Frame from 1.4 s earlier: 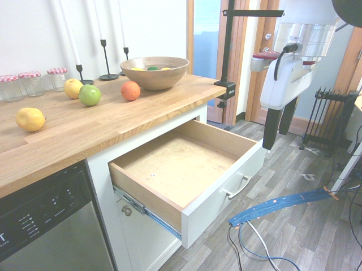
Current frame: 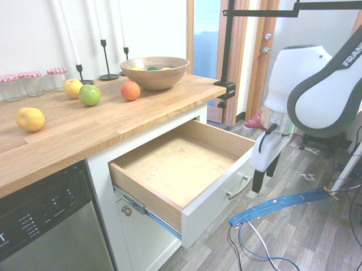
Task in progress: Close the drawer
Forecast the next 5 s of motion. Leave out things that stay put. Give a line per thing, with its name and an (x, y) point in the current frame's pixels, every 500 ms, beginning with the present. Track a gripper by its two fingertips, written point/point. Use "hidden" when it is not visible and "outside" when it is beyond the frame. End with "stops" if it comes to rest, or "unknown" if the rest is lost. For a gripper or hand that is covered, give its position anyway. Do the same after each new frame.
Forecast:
white wooden drawer: (186, 176) (186, 176) (186, 176) (186, 176) (185, 175) (179, 171) (171, 166) (161, 160) (155, 156) (153, 154) (152, 154)
gripper: (267, 176)/(257, 190) (257, 190)/(247, 204) (252, 192)/(244, 204) (249, 193)/(244, 201) (246, 196)/(246, 197) (235, 193)/(235, 193) (215, 183)/(215, 183) (196, 169)/(196, 169) (180, 164)/(180, 164) (172, 158)/(172, 158) (171, 159)/(171, 159)

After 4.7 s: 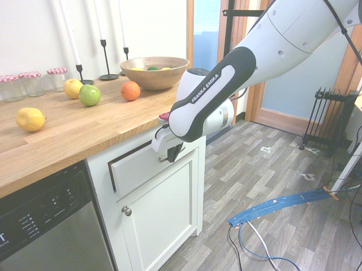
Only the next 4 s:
gripper: (172, 158)/(172, 158) (171, 159)/(171, 159) (169, 158)/(169, 158) (160, 149)/(160, 149) (183, 159)/(183, 159) (229, 144)/(229, 144) (251, 140)/(251, 140) (249, 144)/(249, 144) (246, 145)/(246, 145)

